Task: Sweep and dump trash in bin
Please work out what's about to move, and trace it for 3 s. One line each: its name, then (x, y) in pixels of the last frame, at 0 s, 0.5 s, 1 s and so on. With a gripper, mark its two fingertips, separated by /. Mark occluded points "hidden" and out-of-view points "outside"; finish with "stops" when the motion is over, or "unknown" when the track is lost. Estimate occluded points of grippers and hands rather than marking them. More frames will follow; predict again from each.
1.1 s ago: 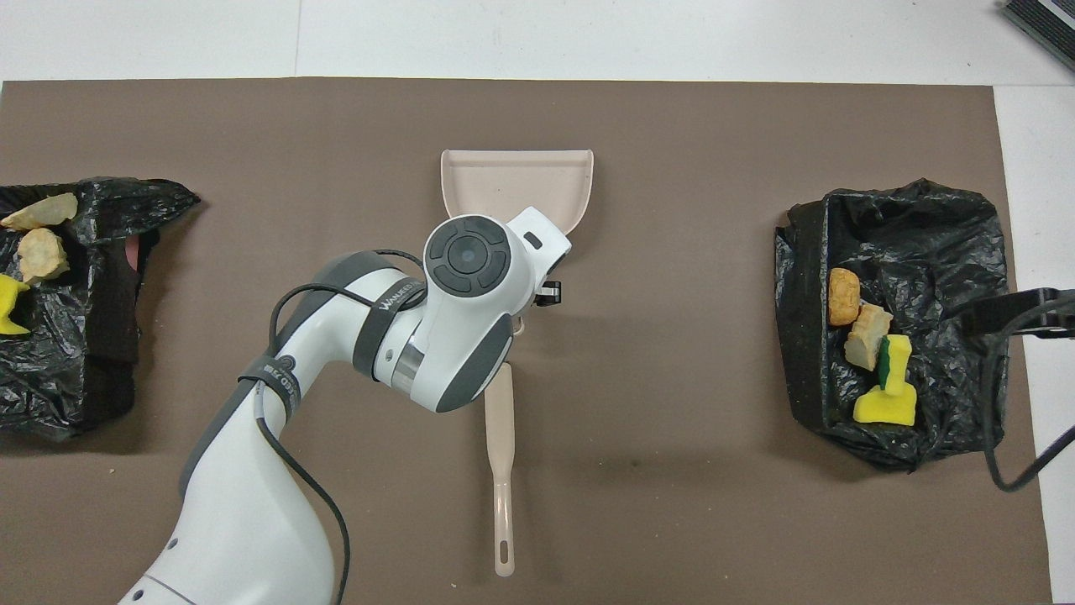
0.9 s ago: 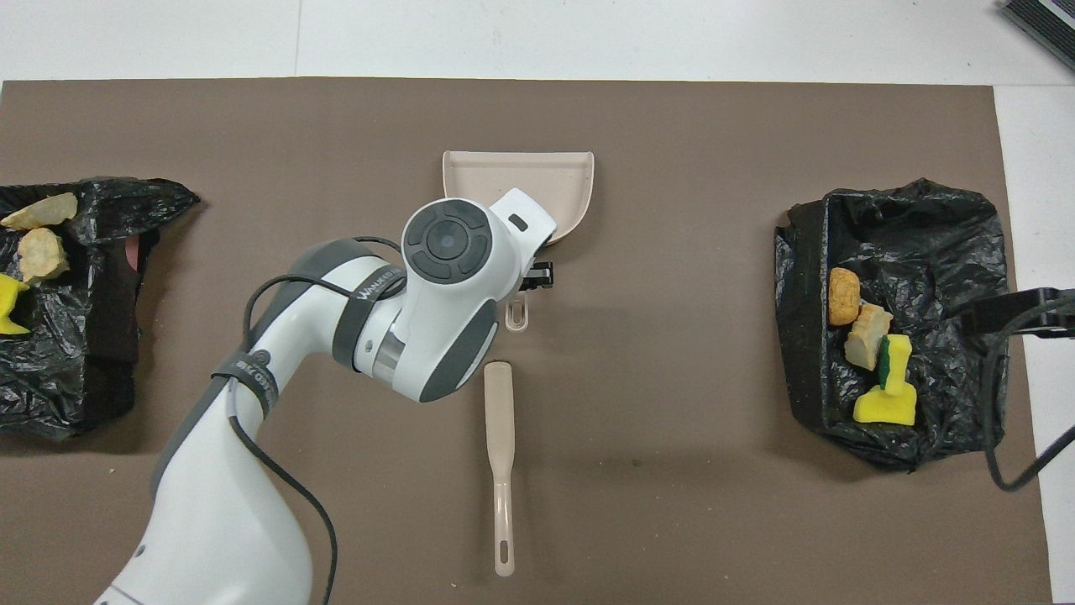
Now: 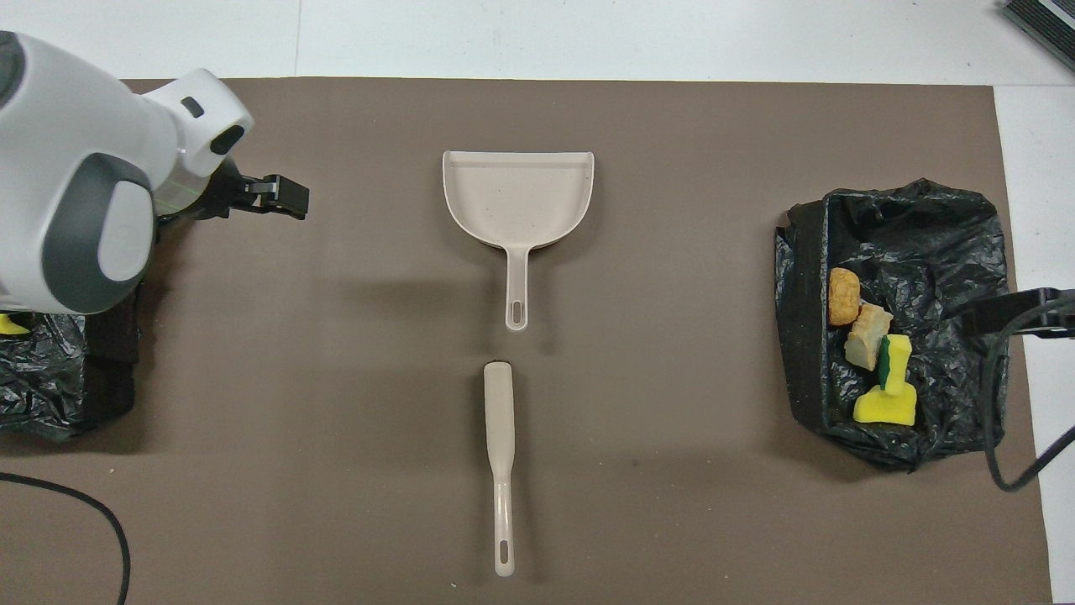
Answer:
robot's left gripper: (299, 209)/(229, 209) (149, 226)/(77, 219) (127, 224)/(52, 230) (83, 257)/outside (89, 295)/outside (86, 314)/outside (71, 315)/outside

